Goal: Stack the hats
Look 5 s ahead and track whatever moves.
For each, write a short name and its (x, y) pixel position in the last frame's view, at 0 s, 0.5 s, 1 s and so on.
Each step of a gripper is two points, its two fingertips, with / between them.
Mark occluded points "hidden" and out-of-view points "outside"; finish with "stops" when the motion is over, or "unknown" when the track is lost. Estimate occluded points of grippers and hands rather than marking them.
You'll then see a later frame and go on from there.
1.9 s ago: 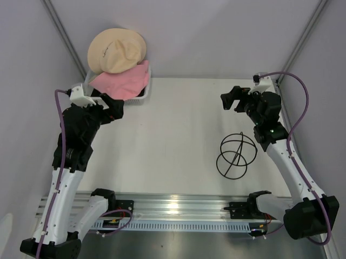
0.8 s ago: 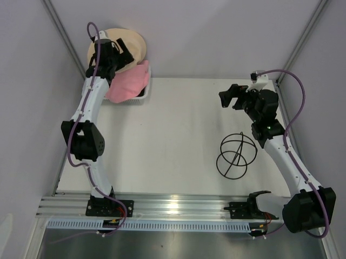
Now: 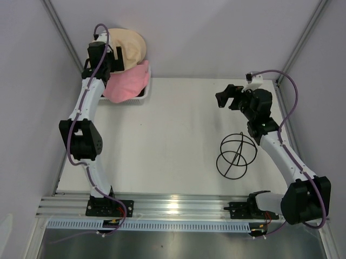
beige bucket hat: (117, 51) (118, 51) (167, 42) (215, 75) (238, 122) (239, 140) (235, 148) (233, 155) stops
robot's left gripper: (102, 64)/(120, 63) (108, 62)/(108, 62) (123, 24)/(123, 24) (207, 79)/(207, 79) (221, 113)/(221, 113) (228, 131)/(228, 131) (222, 136)/(229, 139) (165, 73)/(181, 72) (121, 91)/(135, 84) (115, 90)/(130, 84) (118, 100)/(130, 91)
robot's right gripper: (217, 94)/(233, 94) (217, 92)/(235, 93) (248, 88)/(267, 95) (279, 105)/(298, 119) (308, 113)/(326, 131) (280, 113)/(301, 127) (270, 118)/(289, 130) (253, 108)/(273, 116) (246, 102)/(265, 108) stops

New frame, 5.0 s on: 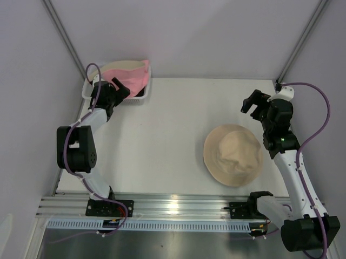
pink bucket hat with cream lining: (119, 80) (119, 78) (122, 75) (151, 45) (195, 94) (194, 103) (195, 100) (209, 120) (213, 122) (195, 125) (204, 136)
robot's left gripper: (116, 100)/(128, 90) (116, 96)/(121, 91) (119, 85)/(119, 85) (146, 55)/(146, 55) (179, 98)/(179, 98) (179, 107)/(179, 107) (179, 106)/(179, 106) (160, 97)/(172, 107) (161, 99)/(175, 102) (166, 108)/(178, 108) (167, 108)/(178, 108)
robot's right gripper: (245, 100)/(264, 107) (245, 100)/(263, 107) (245, 99)/(264, 106) (255, 96)/(274, 104) (261, 102)/(282, 107) (224, 113)/(237, 99) (205, 102)/(205, 102) (218, 110)/(218, 110) (229, 107)/(229, 107) (191, 100)/(191, 100) (208, 119)/(208, 119)

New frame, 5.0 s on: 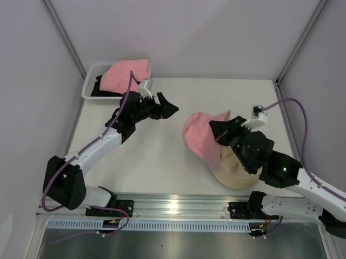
beige bucket hat: (237, 158) (241, 161) (244, 162) (236, 156) (228, 151) (206, 139) (199, 130) (198, 129) (199, 130) (200, 132) (201, 135)
pink bucket hat with cream lining: (207, 138) (235, 148) (246, 149) (239, 145) (231, 139) (210, 129) (201, 119) (201, 118) (201, 119) (201, 121) (202, 126)
robot's left gripper: (166, 108)/(178, 108) (172, 111)/(183, 111) (185, 109)/(196, 111) (202, 108)/(212, 115) (205, 112)/(215, 120) (193, 109)/(203, 113) (172, 121)/(178, 117) (175, 121)/(180, 117) (175, 124)/(179, 119) stops
robot's right gripper: (211, 121)/(211, 121) (249, 141)/(249, 141) (265, 147)/(267, 150) (254, 139)/(265, 148) (262, 145)/(262, 145) (235, 128)/(235, 128) (225, 110)/(225, 110) stops

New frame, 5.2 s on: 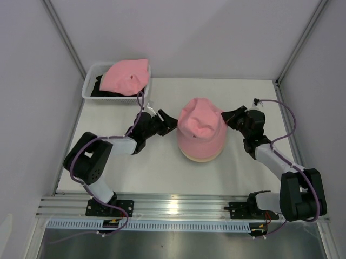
robot's left gripper: (176, 126)/(181, 122) (179, 125)/(183, 121) (179, 124)/(183, 121) (181, 122)/(181, 122) (177, 116)/(177, 116) (178, 119)/(178, 119) (177, 117)/(177, 117) (169, 119)/(178, 118) (123, 59)/(139, 53) (126, 84)/(140, 84) (123, 87)/(135, 88)
robot's right gripper: (223, 113)/(223, 113) (220, 116)/(220, 116) (219, 118)/(219, 118) (219, 118)/(219, 118) (221, 120)/(221, 120) (221, 128)/(221, 128) (216, 127)/(217, 127) (240, 96)/(255, 105) (234, 96)/(249, 102) (233, 97)/(248, 103) (232, 99)/(247, 105)

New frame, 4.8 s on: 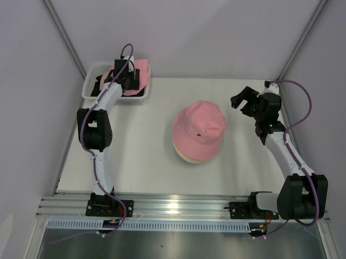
pink bucket hat: (125, 77) (126, 77) (130, 64) (167, 71) (196, 84) (202, 107) (200, 115) (195, 115) (195, 117) (197, 119) (204, 116)
robot's left gripper: (123, 85)/(136, 86) (129, 88)/(129, 88) (131, 72)/(131, 72) (170, 66)/(170, 66) (197, 75)/(197, 75) (206, 99)/(206, 99) (200, 102)/(200, 102) (189, 101)/(189, 101) (186, 106)/(186, 106) (186, 107)/(186, 107) (191, 100)/(191, 100)
robot's right gripper: (232, 98)/(247, 105) (232, 98)/(247, 105) (228, 94)/(243, 101) (227, 84)/(241, 88) (231, 89)/(242, 91) (247, 99)/(259, 104) (234, 116)/(243, 122) (222, 114)/(229, 119) (222, 121)/(227, 126) (220, 128)/(220, 129) (229, 129)/(229, 129)

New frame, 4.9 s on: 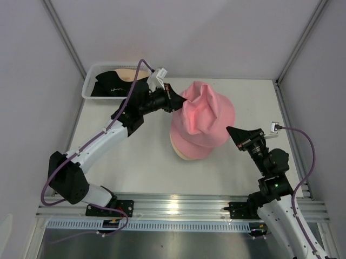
beige bucket hat: (194, 136) (194, 137) (194, 135) (194, 135) (194, 135) (195, 135) (196, 135) (194, 132) (192, 129) stops
pink bucket hat with cream lining: (196, 130) (197, 130) (196, 129) (196, 129) (197, 129) (198, 129) (198, 128) (196, 125) (192, 123) stops
pink bucket hat: (204, 114) (205, 129) (202, 127) (202, 127) (202, 126) (202, 124) (203, 124) (199, 121) (194, 115) (191, 116) (188, 117)
robot's left gripper: (189, 101)/(189, 101) (196, 110)/(196, 110) (183, 112)/(193, 114) (174, 111)/(178, 110) (178, 117)/(182, 116) (181, 118)/(185, 116) (184, 118)/(184, 118) (175, 115)/(175, 115) (173, 115)/(173, 115) (167, 121)/(167, 121) (170, 128)/(170, 128)
robot's right gripper: (228, 127)/(228, 127) (230, 145)/(230, 145) (225, 143)/(225, 143) (224, 141)/(224, 141) (224, 138)/(224, 138) (221, 135)/(221, 135) (221, 134)/(221, 134) (221, 131)/(221, 131) (209, 125)/(209, 125) (225, 111)/(234, 115) (212, 103)/(221, 107)

